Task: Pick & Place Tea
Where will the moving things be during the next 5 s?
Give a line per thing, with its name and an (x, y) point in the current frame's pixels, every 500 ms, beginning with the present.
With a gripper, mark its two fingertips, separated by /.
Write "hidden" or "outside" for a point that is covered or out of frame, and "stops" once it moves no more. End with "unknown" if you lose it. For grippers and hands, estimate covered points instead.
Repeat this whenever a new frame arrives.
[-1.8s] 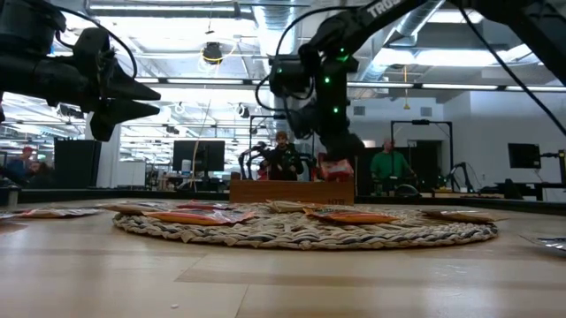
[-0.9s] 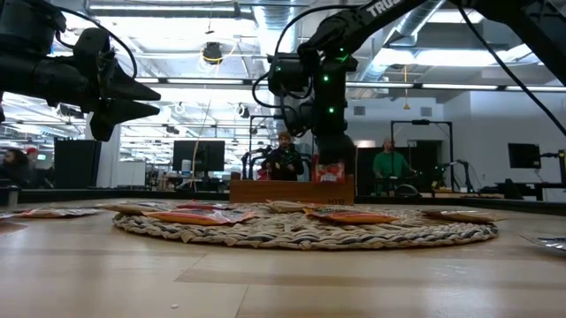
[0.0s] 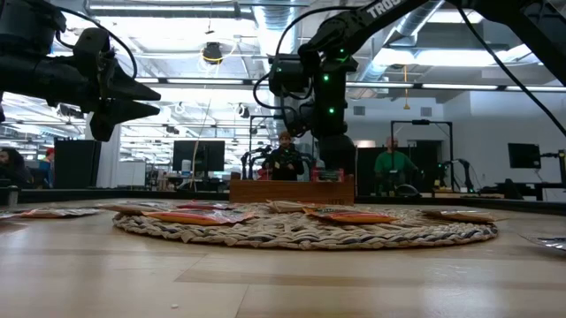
robot's left gripper: (159, 112)/(159, 100) (159, 112)/(160, 100) (159, 111)/(160, 99) (160, 107)/(160, 95) (161, 90)/(160, 76) (182, 61)/(181, 48) (225, 121)/(228, 114) (220, 152)/(222, 148) (219, 150)/(221, 144) (218, 149)/(219, 142) (215, 169)/(214, 164)
robot's right gripper: (328, 168)/(326, 164) (332, 142)/(330, 136) (364, 99)/(364, 97) (406, 74)/(408, 76) (424, 73)/(425, 79) (431, 40)/(430, 48) (451, 31)/(449, 39) (455, 59)/(454, 67) (461, 46)/(457, 54) (444, 65)/(440, 72) (443, 76)/(440, 83)

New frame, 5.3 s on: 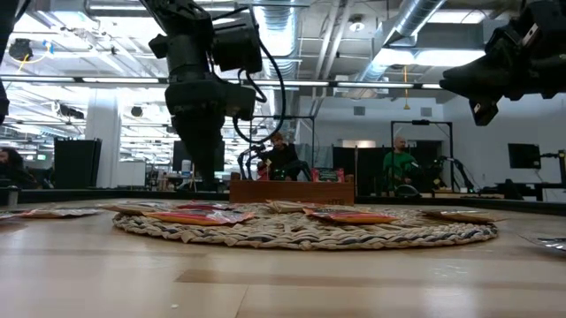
robot's left gripper: (212, 183)/(211, 180) (220, 196)/(218, 195) (220, 196)/(219, 196) (216, 209)/(215, 209) (215, 209)/(214, 210) (213, 204)/(213, 204) (220, 195)/(220, 195) (219, 194)/(219, 194) (219, 194)/(218, 194) (220, 194)/(219, 194) (217, 209)/(215, 210)

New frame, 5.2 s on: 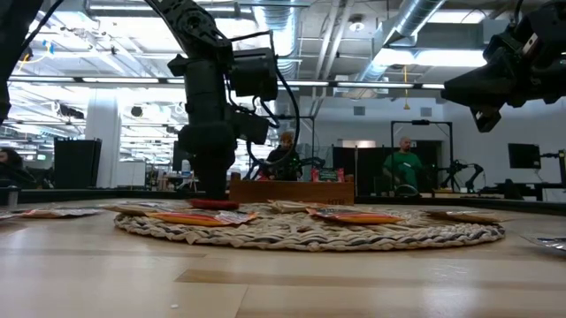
red tea packet: (213, 204) (212, 201) (233, 198) (264, 155) (294, 111) (302, 106) (302, 106) (304, 106) stops
robot's left gripper: (216, 210)/(214, 211) (214, 211)/(214, 211) (227, 187)/(227, 187) (258, 134)/(258, 134) (284, 94)/(284, 94) (292, 91)/(292, 91) (292, 91)/(292, 91) stops
robot's right gripper: (445, 88)/(441, 95) (445, 88)/(442, 95) (445, 88)/(442, 95) (445, 88)/(442, 95) (445, 88)/(442, 95) (440, 73)/(437, 80) (432, 66)/(431, 73) (399, 60)/(399, 65) (332, 65)/(337, 71) (306, 76)/(312, 83) (299, 82)/(304, 87)

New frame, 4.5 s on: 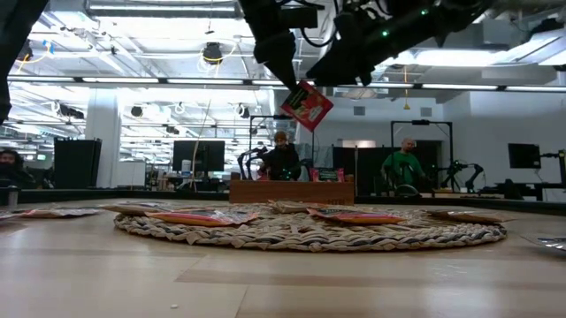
red tea packet: (307, 106) (308, 106) (309, 106) (308, 106) (307, 107) (307, 108) (312, 112) (317, 117) (324, 133) (316, 156) (323, 156)
robot's left gripper: (296, 90)/(296, 90) (296, 90)/(296, 90) (297, 90)/(297, 90) (300, 88)/(300, 88) (301, 87)/(301, 87) (301, 87)/(301, 87) (293, 86)/(293, 86) (265, 102)/(265, 102) (265, 122)/(265, 122) (248, 99)/(248, 99) (214, 52)/(214, 52)
robot's right gripper: (306, 76)/(312, 83) (299, 82)/(304, 87) (301, 85)/(304, 87) (305, 90)/(305, 90) (305, 90)/(306, 90) (306, 92)/(306, 92) (306, 92)/(306, 92) (317, 102)/(317, 102) (325, 118)/(325, 118) (317, 139)/(317, 139) (325, 141)/(325, 141)

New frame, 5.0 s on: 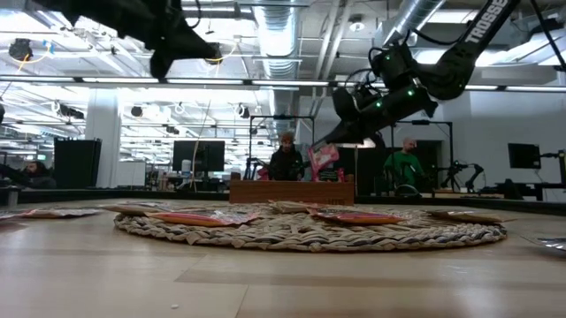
red tea packet: (323, 156) (329, 170) (328, 169) (328, 170) (330, 173) (332, 177) (330, 183) stops
robot's left gripper: (214, 52)/(214, 52) (209, 44)/(209, 44) (209, 43)/(209, 43) (209, 42)/(209, 42) (209, 41)/(209, 41) (209, 40)/(209, 40) (209, 40)/(209, 40) (200, 62)/(200, 62) (192, 74)/(192, 74) (193, 79)/(193, 79) (185, 116)/(185, 116)
robot's right gripper: (325, 141)/(325, 141) (331, 154)/(331, 154) (328, 151)/(328, 151) (326, 151)/(326, 151) (327, 154)/(328, 154) (325, 153)/(331, 157) (321, 149)/(325, 149) (297, 111)/(300, 114) (345, 61)/(346, 66) (397, 54)/(397, 61) (421, 61)/(420, 69)

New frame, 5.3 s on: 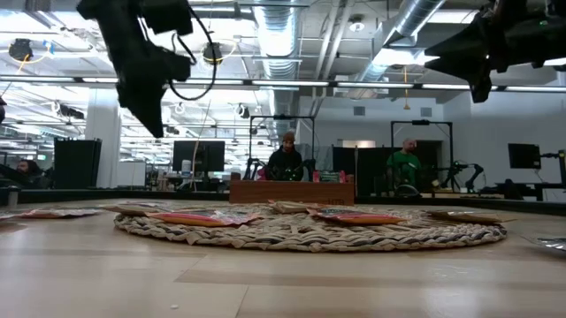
robot's left gripper: (162, 139)/(162, 139) (157, 162)/(157, 162) (165, 161)/(165, 161) (163, 159)/(163, 159) (172, 158)/(172, 158) (169, 161)/(172, 158) (165, 164)/(164, 162) (157, 185)/(153, 183) (160, 194)/(155, 194) (144, 204)/(139, 205) (144, 204)/(140, 205)

